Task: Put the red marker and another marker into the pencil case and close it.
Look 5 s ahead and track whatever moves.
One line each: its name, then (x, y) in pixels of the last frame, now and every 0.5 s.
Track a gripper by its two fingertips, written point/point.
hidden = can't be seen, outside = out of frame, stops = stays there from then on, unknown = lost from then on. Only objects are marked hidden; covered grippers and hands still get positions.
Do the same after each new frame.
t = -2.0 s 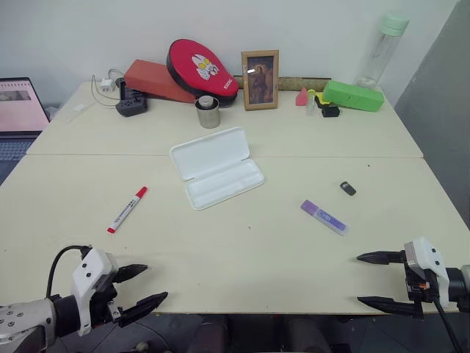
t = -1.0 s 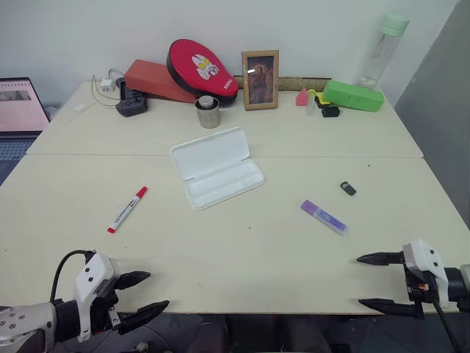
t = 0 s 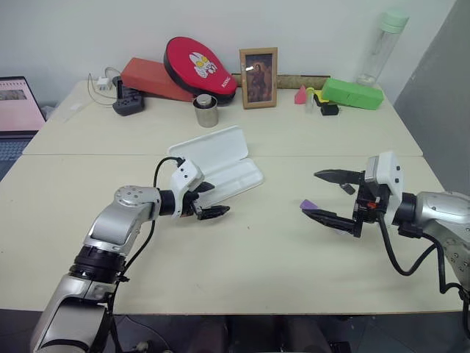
white plastic pencil case: (217, 168) (217, 168) (217, 168) (217, 175) (223, 201) stops
left gripper: (215, 186)/(230, 208) (227, 191)/(239, 207) (227, 193)/(232, 199) (226, 203)/(230, 207) (220, 234)/(222, 239) (211, 233)/(215, 238) (170, 220)/(182, 228) (128, 206)/(150, 217) (108, 199)/(132, 209) (118, 204)/(133, 211) (126, 209)/(134, 212)
right gripper: (314, 174)/(302, 210) (312, 172)/(299, 207) (312, 173)/(299, 208) (312, 177)/(300, 212) (314, 187)/(303, 224) (312, 188)/(302, 226) (302, 184)/(294, 224) (292, 180)/(285, 221) (286, 181)/(282, 225) (287, 184)/(283, 228) (289, 185)/(284, 230)

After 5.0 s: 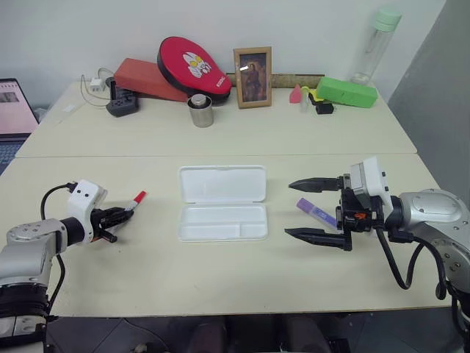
red and white marker: (123, 213) (195, 207) (223, 210) (226, 213) (225, 214) (225, 212) stops
flat purple marker: (322, 215) (322, 215) (322, 215) (322, 215) (322, 215) (322, 215) (322, 214) (315, 210) (255, 213) (214, 226) (211, 223)
small black eraser: hidden (348, 187) hidden hidden hidden (343, 185) (343, 185) (343, 185) (343, 185) (341, 184) (339, 184)
left gripper: (126, 209)/(134, 212) (199, 201)/(203, 209) (228, 206)/(230, 214) (231, 204)/(231, 215) (245, 190)/(244, 224) (280, 163)/(290, 199) (280, 166)/(291, 203) (275, 169)/(285, 206) (190, 188)/(206, 220) (158, 200)/(178, 234) (159, 206)/(180, 239)
right gripper: (289, 185)/(284, 230) (312, 171)/(303, 212) (320, 179)/(305, 218) (323, 179)/(305, 217) (325, 181)/(308, 215) (342, 205)/(325, 227) (340, 212)/(330, 225) (333, 213)/(326, 224) (275, 210)/(272, 224) (235, 217)/(234, 232) (230, 215)/(229, 230)

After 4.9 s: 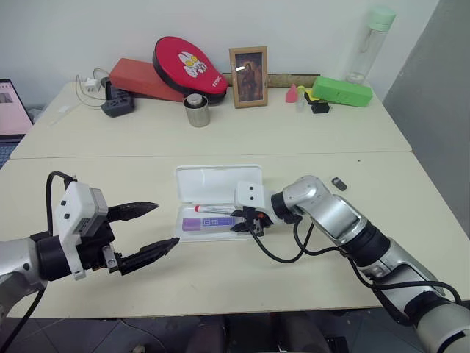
flat purple marker: (211, 223) (210, 225) (205, 228) (206, 231) stops
small black eraser: (339, 184) (339, 184) (339, 184) hidden hidden (339, 184) (339, 184) (338, 182) (275, 219) (256, 226) (251, 229)
left gripper: (159, 205)/(179, 239) (161, 207)/(183, 240) (164, 209)/(186, 240) (169, 204)/(190, 235) (173, 199)/(194, 230) (234, 184)/(249, 218) (252, 179)/(264, 214) (254, 178)/(265, 213) (216, 196)/(226, 231) (202, 200)/(213, 235) (202, 198)/(213, 234)
right gripper: (231, 215)/(230, 229) (228, 216)/(228, 231) (224, 218)/(223, 232) (224, 199)/(223, 224) (225, 179)/(223, 216) (324, 180)/(308, 198) (344, 181)/(329, 191) (342, 181)/(336, 187) (275, 216)/(273, 223) (255, 223)/(252, 229) (251, 226)/(248, 231)

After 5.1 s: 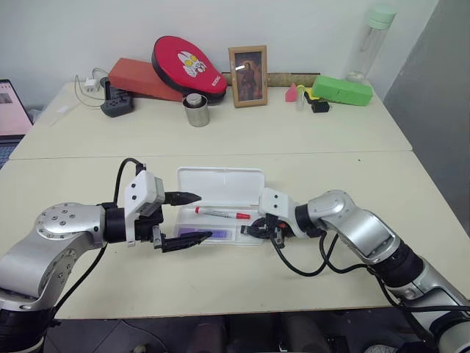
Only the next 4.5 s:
white plastic pencil case: (220, 206) (220, 206) (220, 206) (220, 206) (219, 215) (218, 224) (216, 228) stops
small black eraser: (250, 230) (248, 235) (248, 235) (248, 235) (247, 238) (246, 241) (246, 243) hidden hidden hidden
left gripper: (202, 198)/(213, 233) (203, 194)/(214, 229) (187, 168)/(205, 199) (161, 151)/(185, 176) (165, 168)/(185, 197) (169, 185)/(184, 217) (173, 195)/(186, 229) (176, 193)/(190, 227) (151, 185)/(171, 210) (115, 176)/(144, 190)
right gripper: (250, 227)/(248, 232) (249, 209)/(245, 242) (254, 151)/(248, 171) (256, 149)/(256, 151) (250, 175)/(250, 178) (244, 202)/(244, 205) (241, 222)/(241, 225) (241, 224)/(241, 227) (264, 202)/(260, 213) (295, 173)/(286, 192)

